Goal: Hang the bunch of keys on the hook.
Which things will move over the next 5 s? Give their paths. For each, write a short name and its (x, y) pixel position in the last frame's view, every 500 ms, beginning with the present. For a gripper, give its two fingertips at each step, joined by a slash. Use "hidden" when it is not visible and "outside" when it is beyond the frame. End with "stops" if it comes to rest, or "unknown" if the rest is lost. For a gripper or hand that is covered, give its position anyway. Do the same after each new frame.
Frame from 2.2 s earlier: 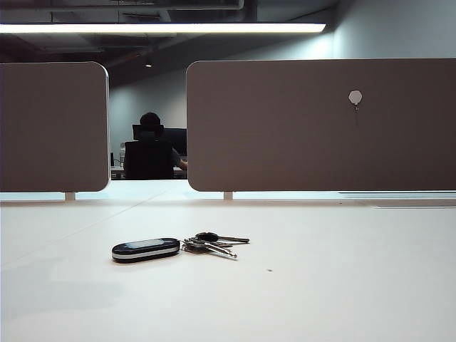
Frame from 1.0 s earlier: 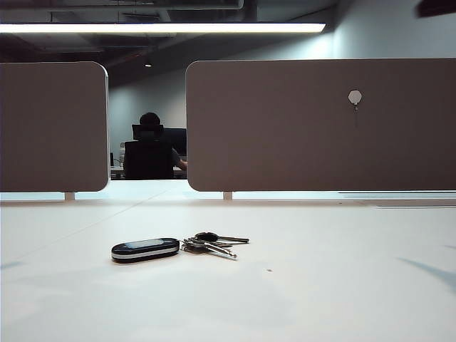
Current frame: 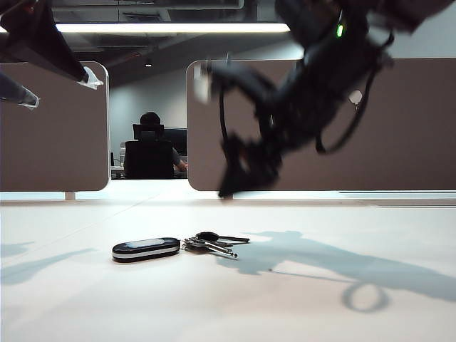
bunch of keys with black fob: (173, 248) (172, 247) (171, 247) (170, 247) (170, 247) (150, 245) (120, 243) (98, 243) (127, 244) (186, 205) (233, 120)
robot's left gripper: (39, 101)/(89, 80) (36, 107)/(86, 89) (33, 115)/(83, 97) (32, 117)/(83, 99) (30, 121)/(81, 103) (30, 122)/(81, 104) (14, 127)/(69, 113) outside/(10, 59) outside/(4, 70) outside/(4, 70) outside/(29, 44)
robot's right gripper: (217, 198)/(244, 172) (220, 238)/(240, 198) (218, 232)/(237, 192) (214, 245)/(232, 203) (218, 241)/(222, 230) (195, 245)/(205, 220) (163, 207)/(164, 205) (62, 187)/(95, 181) (122, 253)/(143, 243) (191, 246)/(194, 245) (249, 72)/(252, 72)

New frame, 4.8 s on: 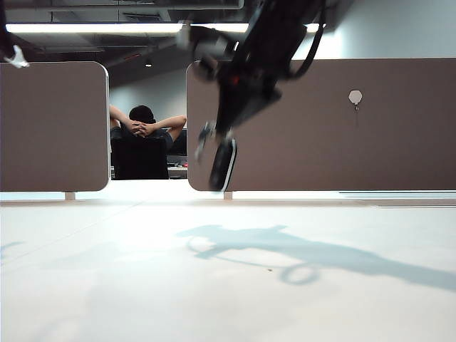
bunch of keys with black fob: (218, 157) (254, 70) (225, 7) (228, 7) (218, 3) (210, 1) (204, 2) (213, 15) (205, 30) (172, 104) (181, 43)
robot's left gripper: outside/(18, 58) (22, 23)/(75, 1) (112, 23)/outside outside outside outside outside outside outside (174, 50)/(175, 44) outside
robot's right gripper: (219, 138)/(221, 137) (246, 41)/(249, 42) outside outside outside outside outside outside outside outside outside

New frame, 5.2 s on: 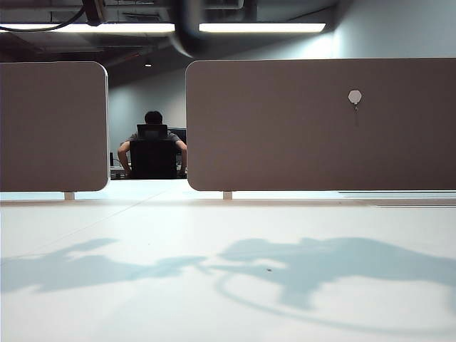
bunch of keys with black fob: (185, 12) (154, 5) (211, 11) (196, 14) (205, 18) (190, 19) (218, 33) (295, 68) (334, 114) (348, 115) (342, 82)
robot's left gripper: outside outside outside outside outside outside outside (182, 6)/outside (172, 41)/outside (165, 60)/outside (152, 50)/(183, 5)
robot's right gripper: outside outside outside outside outside outside outside/(256, 2) (359, 60)/(359, 59) (351, 65)/(353, 64) (357, 26)/(359, 25) (372, 93)/(374, 92)

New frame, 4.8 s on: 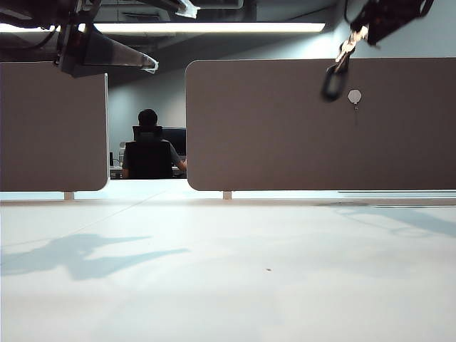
bunch of keys with black fob: (341, 66) (342, 104) (359, 112) (363, 120) (360, 134) (363, 136) (362, 141) (363, 142) (361, 143) (357, 145) (357, 145)
robot's left gripper: (157, 64)/(185, 10) (146, 47)/(180, 9) (136, 37)/(173, 8) (133, 40)/(171, 15) (133, 48)/(171, 24) (132, 52)/(170, 29) (130, 54)/(168, 32) (130, 55)/(168, 34) (126, 47)/(158, 29) outside outside
robot's right gripper: (370, 46)/(372, 45) (365, 85)/(367, 84) (373, 90)/(375, 90) (372, 100)/(373, 99) (373, 112)/(374, 111) (368, 111)/(370, 110) (368, 122)/(369, 121) (352, 123)/(375, 108) (369, 95)/(370, 95) (377, 36)/(378, 36) (403, 7)/(404, 8)

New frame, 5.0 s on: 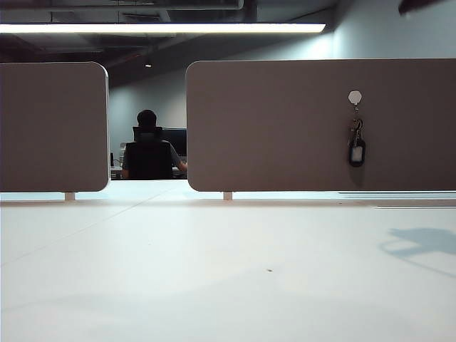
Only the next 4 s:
robot's right gripper: (404, 12)/(406, 12) (391, 58)/(393, 59) (369, 162)/(371, 163) (334, 193)/(336, 193) (356, 140)/(358, 141) outside outside outside outside

